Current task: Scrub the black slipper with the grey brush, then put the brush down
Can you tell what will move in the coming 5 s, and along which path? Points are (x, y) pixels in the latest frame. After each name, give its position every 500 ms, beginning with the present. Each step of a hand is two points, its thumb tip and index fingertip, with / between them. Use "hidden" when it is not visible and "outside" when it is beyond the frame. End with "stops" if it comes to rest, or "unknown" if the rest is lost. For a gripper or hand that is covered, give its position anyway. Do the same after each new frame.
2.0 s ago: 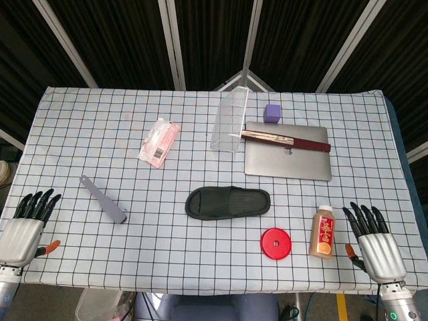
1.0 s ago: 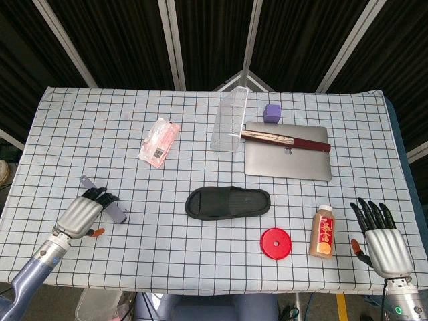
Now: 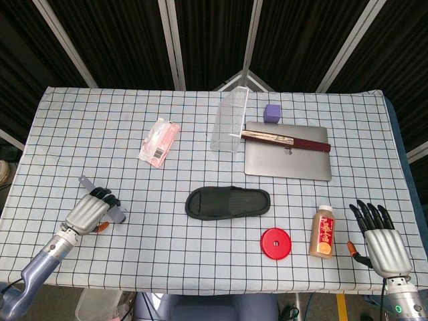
grey brush: (104, 201) (104, 201) (102, 203) (98, 207) (95, 208) (93, 208) (99, 204) (120, 199) (143, 197) (154, 194) (159, 189)
left robot hand: (108, 223)/(119, 204) (108, 219)/(118, 203) (111, 219)/(120, 204) (109, 221)/(116, 206) (108, 220)/(114, 206) (108, 217)/(112, 204) (114, 211)/(116, 196) (133, 201)/(132, 186) (156, 196)/(156, 181) (170, 192)/(170, 178) (177, 187)/(175, 173)
right robot hand: (349, 243)/(351, 206) (348, 243)/(350, 206) (349, 242)/(350, 205) (349, 242)/(350, 205) (348, 242)/(349, 205) (347, 243)/(347, 206) (340, 246)/(339, 209) (319, 254)/(312, 219) (290, 264)/(274, 232) (263, 263)/(244, 235) (242, 252)/(222, 226)

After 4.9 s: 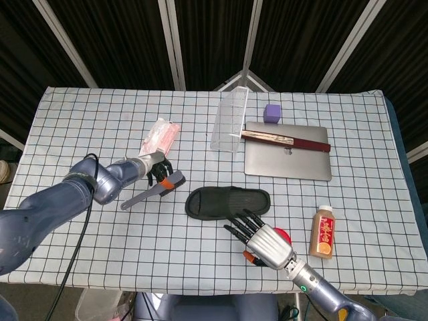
grey brush: (155, 190) (175, 187) (193, 189) (204, 191) (189, 193) (199, 191) (203, 197) (180, 201) (169, 201) (149, 199) (125, 202)
left robot hand: (173, 187)/(171, 174) (193, 185)/(191, 172) (211, 187)/(209, 174) (220, 187)/(219, 175) (205, 191)/(204, 179) (216, 187)/(215, 175) (222, 196)/(220, 184) (200, 201)/(199, 189) (189, 202)/(191, 189) (165, 203)/(169, 190) (136, 209)/(142, 195)
right robot hand: (245, 253)/(225, 226) (232, 250)/(213, 224) (224, 246)/(206, 220) (222, 247)/(203, 222) (221, 249)/(202, 224) (220, 247)/(202, 223) (220, 248)/(202, 223) (218, 249)/(201, 225) (260, 233)/(247, 205) (301, 225)/(293, 194) (325, 227)/(320, 195)

